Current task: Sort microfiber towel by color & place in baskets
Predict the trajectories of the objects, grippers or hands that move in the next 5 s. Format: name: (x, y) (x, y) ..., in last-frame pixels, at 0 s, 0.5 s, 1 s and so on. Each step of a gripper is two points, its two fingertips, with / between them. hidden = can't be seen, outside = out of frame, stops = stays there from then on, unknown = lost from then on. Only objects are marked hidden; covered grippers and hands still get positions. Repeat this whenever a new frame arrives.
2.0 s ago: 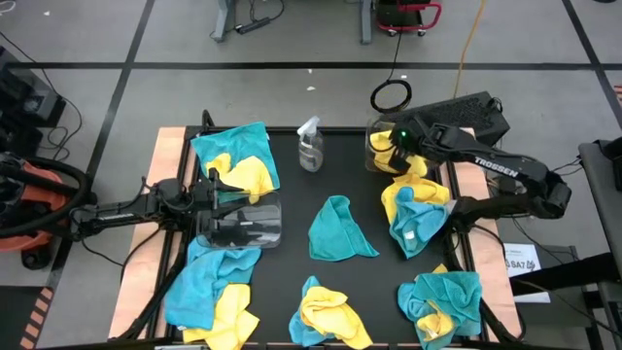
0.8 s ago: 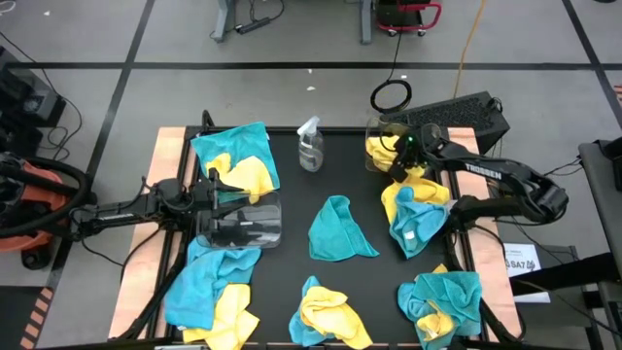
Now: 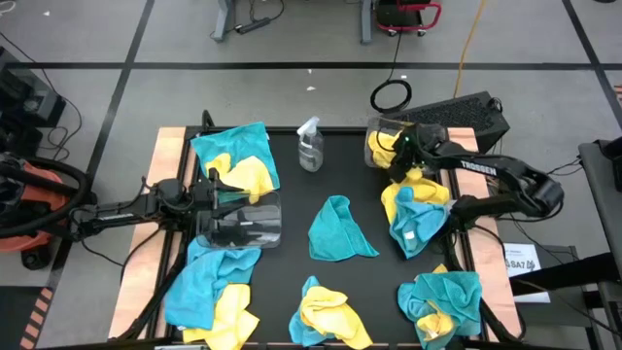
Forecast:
robot's left gripper: (244, 192)/(244, 207) (244, 192)/(244, 207) (243, 191)/(243, 206) (240, 186)/(240, 202) (230, 178)/(231, 194) (223, 174)/(224, 191) (244, 163)/(245, 182) (291, 174)/(289, 192) (324, 201)/(320, 217) (338, 226)/(332, 241) (342, 236)/(336, 250)
robot's right gripper: (397, 161)/(401, 156) (397, 149)/(405, 141) (388, 147)/(396, 137) (378, 167)/(382, 155) (370, 194)/(369, 179) (367, 216)/(362, 199) (363, 233)/(358, 216) (371, 248)/(364, 230) (379, 257)/(372, 240) stops

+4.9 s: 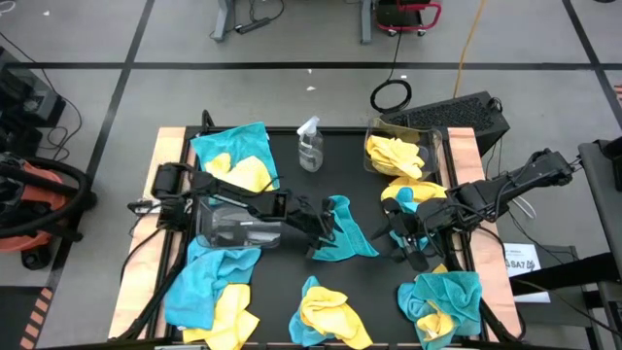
teal towel: (338, 232) (338, 232) (339, 232) (339, 233) (334, 228) (322, 213) (292, 197) (261, 193) (242, 207) (244, 225) (240, 221)
robot's left gripper: (342, 235)/(336, 249) (343, 228)/(336, 247) (338, 230)/(333, 245) (336, 235)/(336, 236) (334, 225)/(334, 226) (327, 203)/(327, 204) (284, 183)/(284, 184) (257, 185)/(257, 186) (239, 199)/(239, 200) (240, 217)/(240, 218) (236, 213)/(236, 214)
robot's right gripper: (379, 257)/(372, 240) (378, 256)/(372, 239) (377, 256)/(371, 239) (378, 257)/(371, 240) (379, 259)/(373, 241) (389, 244)/(383, 226) (392, 240)/(386, 221) stops

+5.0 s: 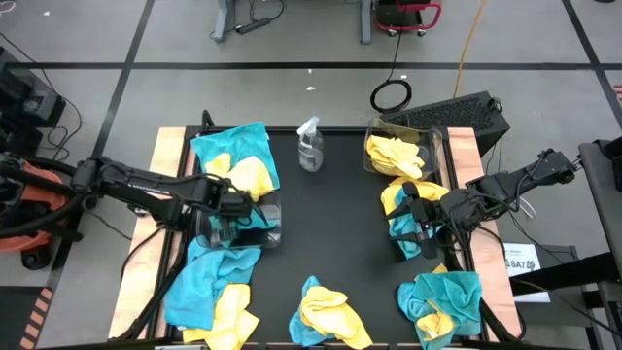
robot's left gripper: (236, 213)/(236, 214) (238, 216)/(238, 217) (238, 217)/(239, 221) (240, 212)/(244, 226) (239, 207)/(242, 223) (230, 224)/(231, 241) (214, 257)/(216, 275) (208, 277)/(211, 295) (211, 275)/(214, 293) (207, 272)/(211, 291) (209, 270)/(213, 287)

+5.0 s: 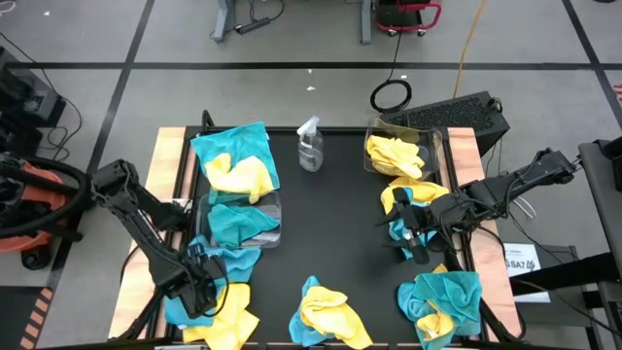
blue towel: (194, 287) (194, 287) (192, 288) (191, 287) (196, 276) (208, 275) (226, 277) (240, 278) stops
blue towel: (224, 262) (224, 262) (224, 262) (224, 262) (225, 259) (228, 272) (224, 275) stops
robot's left gripper: (209, 270)/(213, 287) (203, 286)/(204, 290) (194, 277)/(199, 294) (194, 284)/(195, 286) (200, 275)/(200, 275) (212, 271)/(212, 272) (209, 272)/(210, 282) (234, 274)/(236, 291) (257, 262)/(261, 277) (251, 260)/(256, 274) (251, 261)/(251, 262)

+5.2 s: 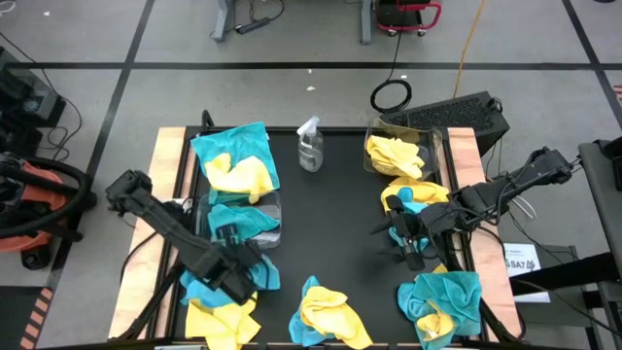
blue towel: (242, 274) (245, 263) (248, 253) (250, 235) (247, 219) (244, 213) (244, 215) stops
robot's left gripper: (245, 255)/(245, 256) (250, 249)/(250, 249) (253, 239)/(253, 239) (247, 216)/(247, 216) (246, 188)/(246, 188) (238, 180)/(238, 181) (247, 192)/(247, 193) (255, 205)/(255, 205) (253, 214)/(253, 215) (253, 218)/(253, 220) (257, 212)/(258, 223)

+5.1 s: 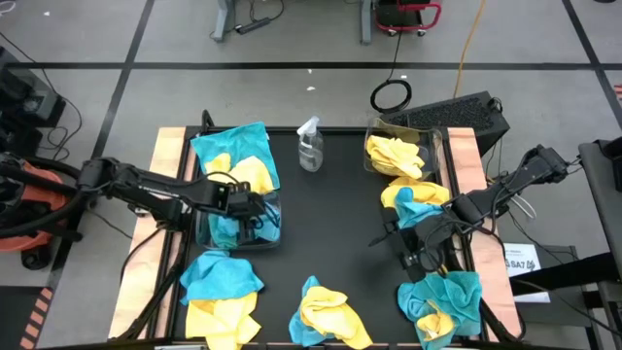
robot's left gripper: (258, 211)/(259, 222) (262, 211)/(262, 224) (279, 228)/(277, 242) (289, 246)/(286, 260) (295, 257)/(291, 271) (297, 259)/(293, 274) (301, 260)/(297, 274) (308, 254)/(304, 269) (315, 259)/(311, 274) stops
robot's right gripper: (377, 265)/(369, 247) (375, 266)/(368, 248) (371, 278)/(362, 260) (361, 296)/(350, 280) (353, 307)/(341, 291) (345, 312)/(334, 296) (340, 314)/(329, 299) (333, 314)/(323, 299) (329, 306)/(322, 295) (328, 307)/(321, 296) (323, 301)/(320, 297)

